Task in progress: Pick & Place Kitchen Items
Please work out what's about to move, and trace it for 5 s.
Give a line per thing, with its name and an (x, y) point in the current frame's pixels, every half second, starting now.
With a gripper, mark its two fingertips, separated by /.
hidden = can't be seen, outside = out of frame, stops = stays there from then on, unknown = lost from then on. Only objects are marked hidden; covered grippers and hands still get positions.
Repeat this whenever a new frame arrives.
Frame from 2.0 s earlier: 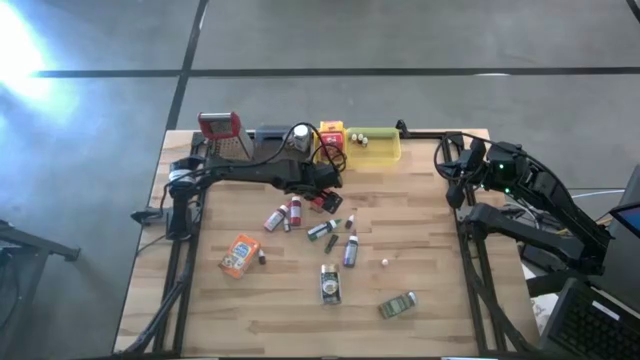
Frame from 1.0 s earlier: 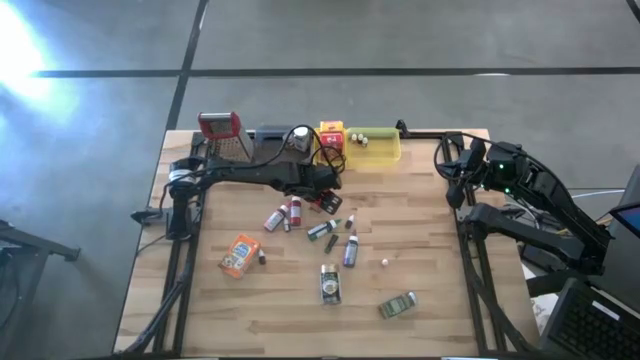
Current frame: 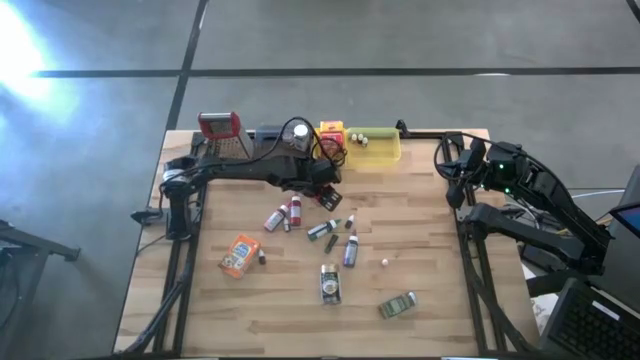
red spice container: (317, 197) (311, 170) (302, 149) stops
robot's left gripper: (317, 184)/(327, 193) (306, 153)/(318, 161) (291, 136)/(304, 141) (291, 135)/(305, 137) (290, 142)/(304, 144) (289, 144)/(303, 147) (290, 148)/(304, 152) stops

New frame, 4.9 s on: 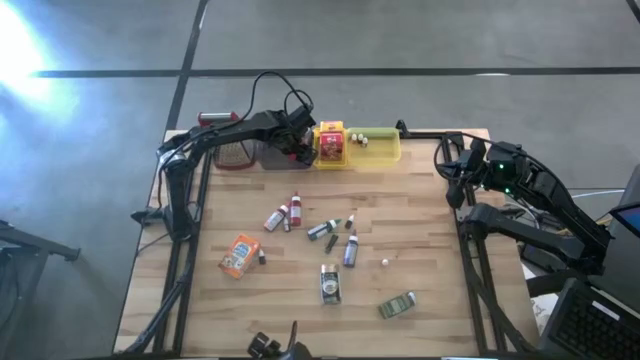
robot's left gripper: (291, 148)/(302, 155) (293, 146)/(305, 154) (292, 136)/(305, 145) (269, 148)/(282, 158) (259, 167)/(272, 176) (262, 184)/(276, 192) (270, 198)/(283, 207) (271, 200)/(285, 210) (267, 216)/(281, 225) (262, 246)/(279, 250) (264, 259)/(282, 258)

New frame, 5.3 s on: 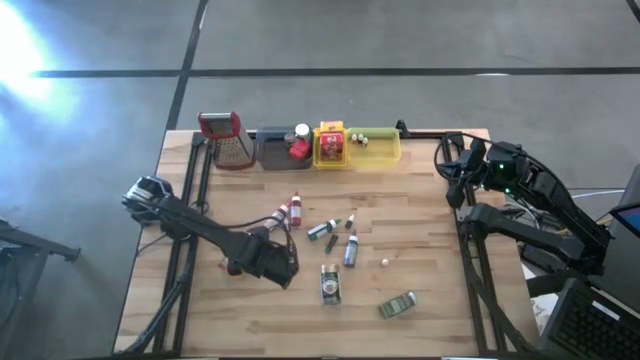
small dark bottle with white cap: hidden hidden hidden hidden hidden hidden hidden hidden (319, 209) (334, 194) (348, 185)
robot's left gripper: (263, 261)/(279, 258) (255, 265)/(271, 262) (255, 262)/(270, 259) (255, 263)/(269, 260) (259, 262)/(269, 260) (262, 262)/(268, 261) (265, 257)/(270, 258) (294, 225)/(298, 230) (321, 207)/(322, 212) (335, 193)/(336, 199) (346, 180)/(348, 186)
robot's right gripper: (436, 168)/(436, 168) (436, 168)/(436, 168) (436, 168)/(436, 168) (436, 168)/(436, 168) (436, 168)/(436, 168) (436, 168)/(436, 168) (436, 168)/(436, 168) (436, 168)/(436, 168) (434, 163)/(434, 163) (424, 154)/(424, 154) (399, 162)/(399, 160)

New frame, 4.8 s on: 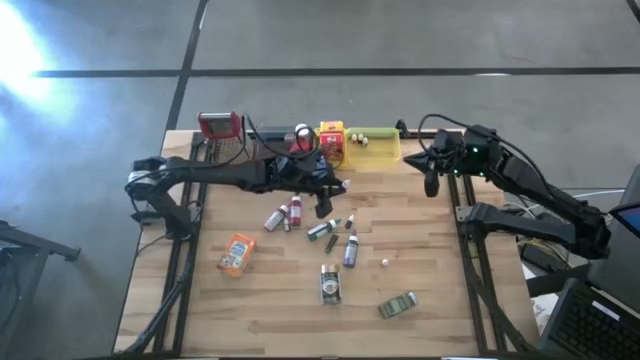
small dark bottle with white cap: (344, 187) (353, 181) (364, 186) (368, 185) (369, 185) (369, 185) (369, 185) (372, 176) (369, 149) (363, 146) (358, 144)
robot's left gripper: (344, 184)/(345, 190) (352, 180)/(353, 186) (366, 184)/(366, 190) (372, 183)/(371, 190) (371, 183)/(371, 190) (371, 183)/(371, 189) (371, 181)/(371, 188) (345, 158)/(352, 176) (341, 161)/(348, 179) (311, 159)/(318, 177) (296, 157)/(303, 175)
robot's right gripper: (404, 159)/(404, 159) (390, 180)/(390, 171) (383, 189)/(383, 177) (373, 186)/(374, 173) (370, 185)/(370, 176) (368, 184)/(368, 180) (369, 183)/(369, 180) (371, 176)/(372, 173) (366, 148)/(368, 146) (360, 144)/(362, 141) (351, 140)/(353, 137)

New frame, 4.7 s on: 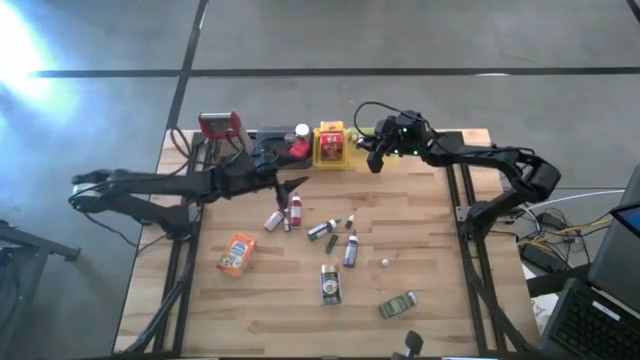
robot's right gripper: (357, 143)/(359, 141) (351, 138)/(353, 136) (352, 138)/(354, 136) (349, 141)/(352, 139) (349, 144)/(351, 142) (348, 145)/(352, 142) (349, 138)/(353, 133) (361, 128)/(363, 125) (372, 181)/(372, 178) (378, 235)/(377, 231) (384, 259)/(384, 254)

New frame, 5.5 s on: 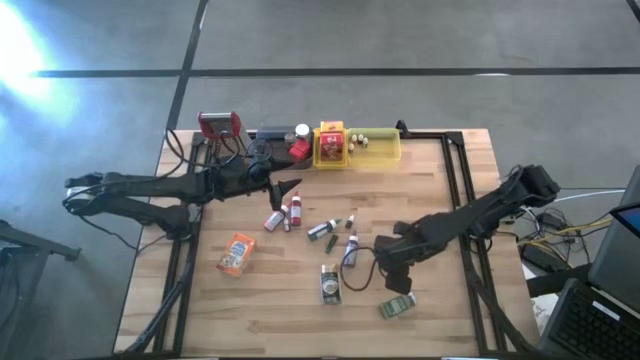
robot's right gripper: (390, 269)/(391, 262) (391, 268)/(392, 258) (384, 264)/(385, 257) (384, 265)/(385, 256) (384, 264)/(385, 258) (384, 263)/(385, 259) (382, 256)/(383, 252) (375, 201)/(376, 198) (370, 157)/(370, 154) (364, 146)/(364, 144) (359, 147)/(360, 145)

